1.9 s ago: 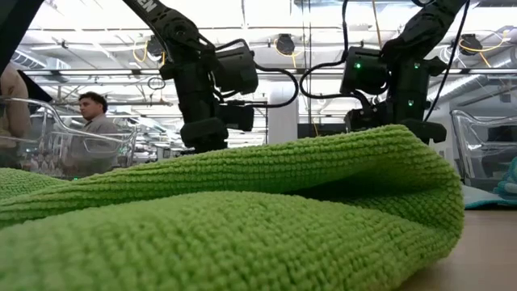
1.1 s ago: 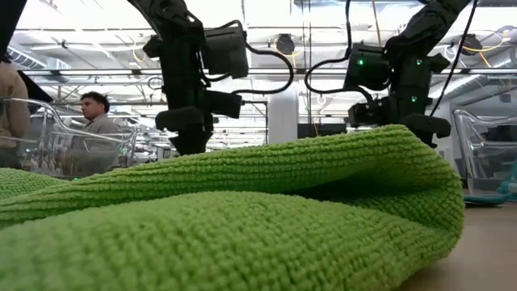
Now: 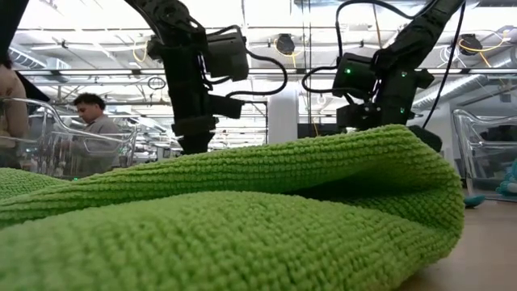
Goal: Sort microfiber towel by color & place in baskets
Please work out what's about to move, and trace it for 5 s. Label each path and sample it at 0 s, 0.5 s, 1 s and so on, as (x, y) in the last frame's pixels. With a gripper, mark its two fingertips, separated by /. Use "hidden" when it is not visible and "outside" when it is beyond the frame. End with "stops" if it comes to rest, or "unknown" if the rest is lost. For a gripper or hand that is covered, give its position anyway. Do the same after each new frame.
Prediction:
light blue towel with teal trim: (339, 192) (323, 191) (289, 177) (277, 147) (291, 170) (279, 168) (279, 188) (279, 200) hidden hidden hidden
clear plastic basket: (490, 155) (490, 155) (490, 155) (490, 155) (492, 155) (501, 154) stops
robot's left gripper: (206, 173)/(206, 173) (191, 175)/(191, 175) (213, 142)/(213, 142) (210, 91)/(210, 91) (179, 129)/(178, 129) (182, 108)/(182, 107) (163, 69)/(159, 41) (197, 111)/(207, 91) (171, 121)/(180, 101) (147, 124)/(147, 104) (181, 88)/(189, 47)
robot's right gripper: (377, 201)/(367, 199) (380, 207)/(380, 206) (332, 148)/(332, 148) (336, 97)/(336, 97) (399, 150)/(399, 150) (410, 155)/(408, 156) (428, 145)/(403, 151) (347, 151)/(339, 160) (350, 203)/(341, 195) (318, 124)/(314, 115) (396, 147)/(363, 145)

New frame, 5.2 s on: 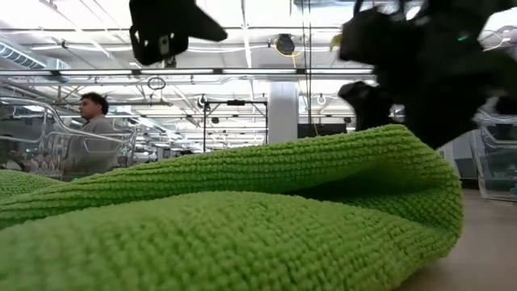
light blue towel with teal trim: hidden hidden hidden hidden (210, 178) (222, 184) hidden hidden hidden hidden (271, 130)
green microfiber towel: (238, 217) (238, 217) (238, 217) (248, 213) (262, 208) stops
robot's left gripper: (224, 39)/outside outside (111, 41)/(100, 17) (67, 34)/(36, 15) (45, 25)/outside outside (91, 38)/(71, 25) (137, 58)/(128, 50) (142, 62)/(133, 56) (136, 61)/(124, 52) (107, 57)/(89, 46)
robot's right gripper: (376, 183)/(351, 173) (257, 177)/(259, 168) (268, 215)/(271, 210) (219, 214)/(219, 214) (169, 134)/(170, 135) (260, 178)/(260, 178) (277, 163)/(277, 163) (316, 181)/(316, 181) (313, 172)/(313, 172) (298, 117)/(298, 117) (189, 47)/(190, 47)

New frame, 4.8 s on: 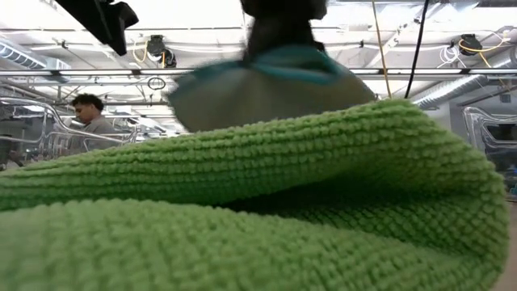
light blue towel with teal trim: (275, 125) (266, 137) hidden hidden hidden hidden hidden hidden hidden hidden hidden
robot's left gripper: (124, 56)/(109, 44) (93, 54)/(70, 41) (97, 56)/(79, 43) (103, 59)/(88, 48) (101, 61)/(84, 50) (102, 61)/(86, 51) (109, 61)/(95, 53) (114, 51)/(94, 41) (128, 65)/(108, 57) (128, 65)/(107, 57) (119, 66)/(99, 55)
robot's right gripper: (242, 75)/(242, 75) (214, 86)/(214, 86) (255, 137)/(255, 137) (289, 162)/(289, 162) (289, 183)/(290, 183) (283, 161)/(283, 161) (284, 169)/(284, 169) (287, 172)/(293, 171) (273, 128)/(275, 135) (255, 152)/(257, 159) (262, 132)/(267, 132)

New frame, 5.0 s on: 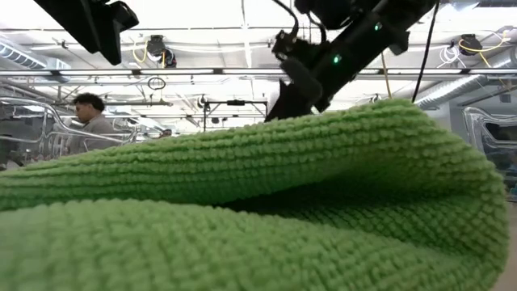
robot's left gripper: (119, 66)/(99, 55) (162, 34)/(151, 13) (162, 35)/(150, 14) (160, 35)/(151, 13) (159, 34)/(149, 12) (166, 32)/(159, 9) (171, 28)/(163, 5) (176, 26)/(169, 4) (178, 27)/(172, 6) (180, 26)/(174, 4) (210, 45)/(210, 26)
robot's right gripper: (262, 132)/(267, 132) (312, 156)/(316, 157) (344, 172)/(358, 177) (354, 173)/(361, 177) (373, 199)/(378, 201) (375, 188)/(375, 188) (362, 171)/(367, 176) (373, 188)/(376, 190) (366, 184)/(367, 185) (401, 179)/(401, 179) (402, 182)/(407, 185)

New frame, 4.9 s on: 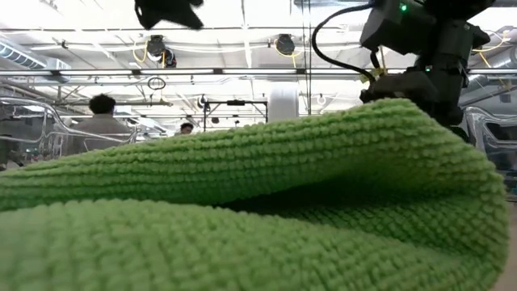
robot's left gripper: (203, 27)/(202, 5) (251, 100)/(254, 89) (244, 174)/(249, 175) (204, 161)/(203, 170) (253, 95)/(264, 84) (249, 134)/(266, 118) (246, 179)/(280, 165) (242, 221)/(261, 228) (208, 209)/(213, 214) (199, 158)/(203, 162) (193, 176)/(200, 183)
robot's right gripper: (402, 184)/(406, 187) (356, 138)/(359, 144) (359, 196)/(360, 196) (308, 157)/(308, 157) (326, 144)/(312, 143) (335, 160)/(304, 156) (314, 187)/(283, 182) (313, 213)/(287, 208) (340, 200)/(315, 197) (317, 165)/(292, 165) (283, 152)/(273, 156)

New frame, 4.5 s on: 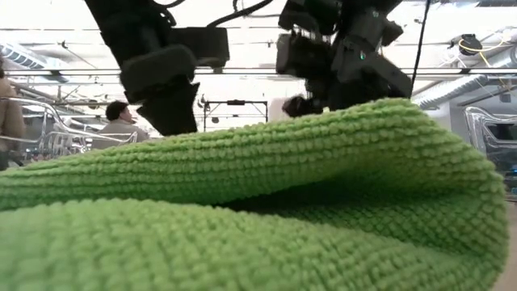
robot's left gripper: (199, 158)/(203, 162) (193, 176)/(200, 183) (199, 193)/(202, 199) (191, 199)/(194, 203) (186, 204)/(186, 205) (178, 201)/(178, 201) (181, 200)/(181, 200) (209, 156)/(209, 154) (214, 191)/(219, 196) (194, 222)/(197, 227) (215, 203)/(216, 205)
robot's right gripper: (317, 165)/(292, 165) (283, 152)/(273, 156) (286, 169)/(277, 170) (294, 213)/(279, 206) (291, 215)/(285, 212) (288, 214)/(288, 214) (288, 215)/(288, 214) (288, 214)/(287, 214) (290, 216)/(290, 216) (290, 215)/(289, 214) (291, 202)/(290, 201)

